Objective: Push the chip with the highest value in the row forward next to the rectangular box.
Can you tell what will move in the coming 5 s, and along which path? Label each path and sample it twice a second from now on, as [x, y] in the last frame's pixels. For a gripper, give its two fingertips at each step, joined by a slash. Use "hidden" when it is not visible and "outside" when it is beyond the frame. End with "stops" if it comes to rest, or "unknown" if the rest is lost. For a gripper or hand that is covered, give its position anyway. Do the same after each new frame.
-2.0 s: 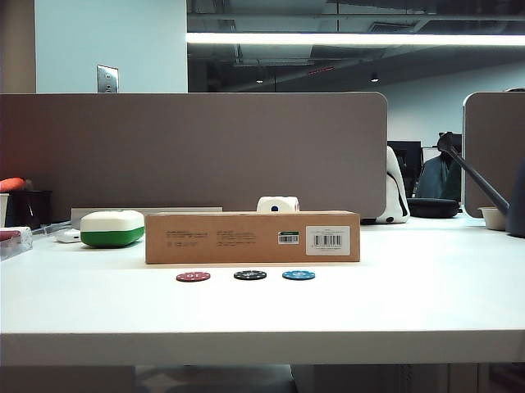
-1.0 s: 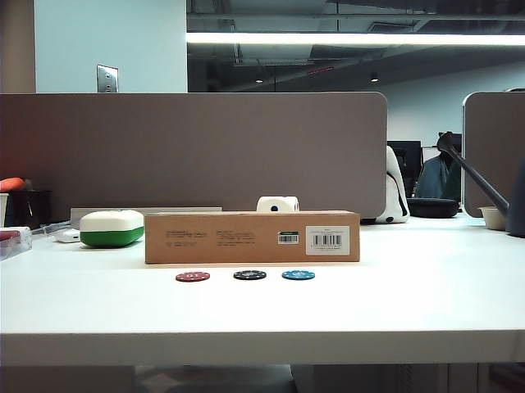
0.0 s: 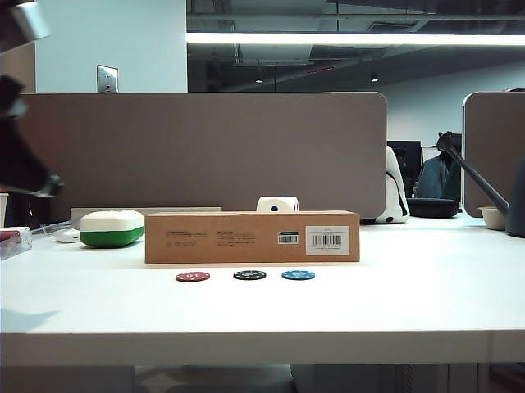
robot's left gripper: [57, 190]/[57, 190] [95, 220]/[95, 220] [119, 198]/[119, 198] [130, 203]/[130, 203] stops
robot's right gripper: outside outside outside outside [388, 134]/[388, 134] [265, 238]/[265, 238] [250, 284]/[250, 284] [246, 281]/[246, 281] [254, 279]/[254, 279] [249, 278]/[249, 278] [243, 278]/[243, 278]

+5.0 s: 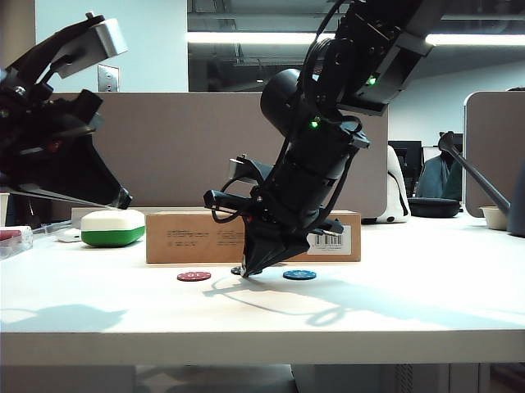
robot's left gripper: [130, 203]/[130, 203] [130, 203]/[130, 203] [130, 203]/[130, 203] [130, 203]/[130, 203] [130, 203]/[130, 203] [130, 203]/[130, 203] [130, 203]/[130, 203] [111, 193]/[111, 193] [41, 147]/[41, 147] outside outside
robot's right gripper: [244, 278]/[244, 278] [251, 276]/[251, 276] [246, 273]/[246, 273] [241, 272]/[241, 272] [243, 270]/[243, 270] [255, 270]/[255, 270] [273, 197]/[273, 197] [271, 126]/[271, 126] outside outside outside

